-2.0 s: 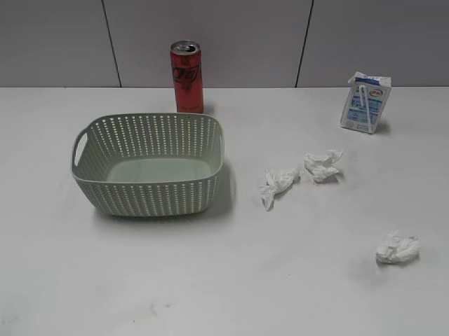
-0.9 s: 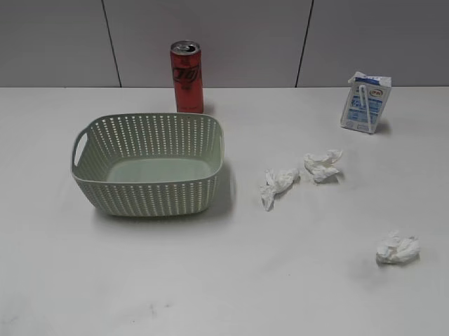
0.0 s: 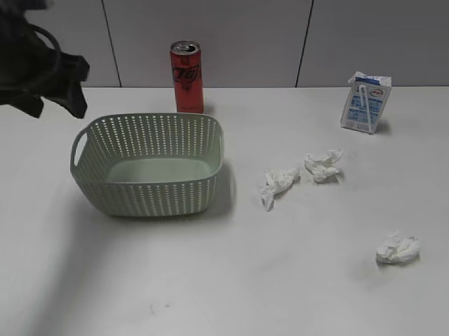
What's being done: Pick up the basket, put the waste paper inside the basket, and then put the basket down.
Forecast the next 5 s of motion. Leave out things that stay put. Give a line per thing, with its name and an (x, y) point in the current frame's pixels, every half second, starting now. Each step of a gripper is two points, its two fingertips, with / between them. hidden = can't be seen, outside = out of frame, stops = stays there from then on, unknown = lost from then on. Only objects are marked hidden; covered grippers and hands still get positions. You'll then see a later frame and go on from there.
green perforated plastic basket: (148, 165) (148, 165) (150, 165) (152, 166) (123, 169) (105, 193) stops
crumpled white paper ball: (398, 250) (398, 250) (398, 250) (398, 250) (398, 250) (398, 250) (398, 250) (398, 249) (399, 250) (400, 219) (262, 86)
robot's left gripper: (42, 110)/(79, 114) (71, 152)/(111, 158) (96, 165)/(108, 166) (96, 162)/(97, 162) (57, 171)/(58, 171) (33, 191)/(34, 191) stops
robot's right gripper: outside outside outside outside outside outside (419, 236)/outside (376, 240)/(417, 258) (379, 246)/(413, 261) (393, 241)/(395, 242) (262, 86)/(263, 85)

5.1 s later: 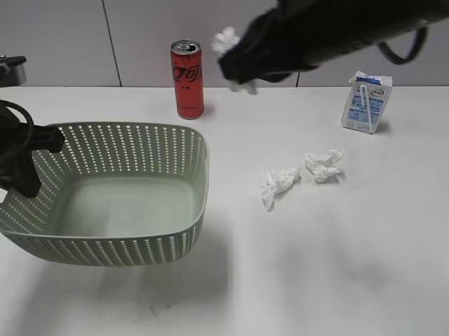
crumpled white paper ball: (234, 60) (148, 209) (121, 246) stops
crumpled white tissue: (323, 167) (323, 167) (323, 167) (323, 167) (328, 168) (280, 141) (198, 94) (151, 189) (140, 224) stops
robot's right gripper: (224, 72)/(226, 72) (126, 175)/(154, 149) (194, 61)/(238, 56) (310, 146)/(345, 144) (307, 172)/(336, 166) (331, 162)/(332, 162) (202, 83)/(202, 82) (119, 173)/(133, 146) (181, 102)/(207, 68) (274, 123)/(312, 118) (263, 190)/(297, 189)

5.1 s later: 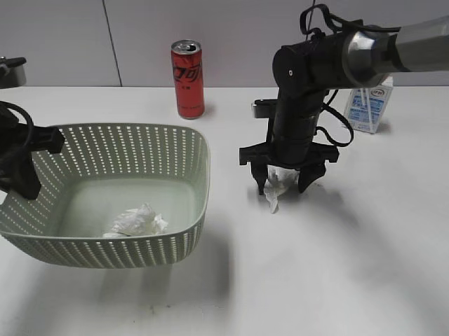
green perforated plastic basket: (105, 195) (105, 196) (105, 197) (104, 199) (103, 201) (114, 190) (128, 175) (175, 152) (185, 157) (186, 157) (184, 160)
crumpled white paper ball: (121, 245) (121, 245) (121, 247) (119, 248) (116, 251) (125, 235) (137, 214) (179, 186) (187, 188) stops
crumpled white tissue: (140, 223) (140, 224) (140, 227) (139, 230) (141, 236) (154, 224) (168, 206) (207, 182) (212, 183) (212, 183) (209, 187)
elongated crumpled white tissue: (279, 187) (282, 183) (272, 128) (201, 116) (112, 217) (124, 214) (138, 197) (179, 171) (191, 176) (191, 176) (188, 178)
robot's left gripper: (33, 194)/(33, 194) (33, 193)/(34, 193) (32, 195)/(32, 195) (32, 195)/(32, 195) (29, 199)/(30, 199) (34, 200)/(35, 200) (60, 182)/(60, 182) (114, 154)/(114, 154) (128, 158)/(129, 158) stops
robot's right gripper: (262, 191)/(296, 191) (277, 192)/(279, 192) (282, 118)/(283, 118) (164, 88)/(165, 87) (99, 190)/(127, 144) (230, 103)/(265, 84) (388, 80)/(430, 77) outside outside stops

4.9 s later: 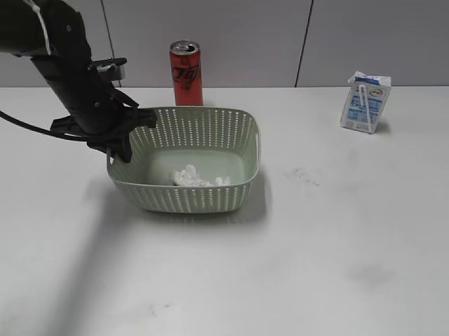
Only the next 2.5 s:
robot's left gripper: (129, 159)/(130, 159) (114, 159)/(146, 158) (39, 124)/(89, 122) outside outside outside

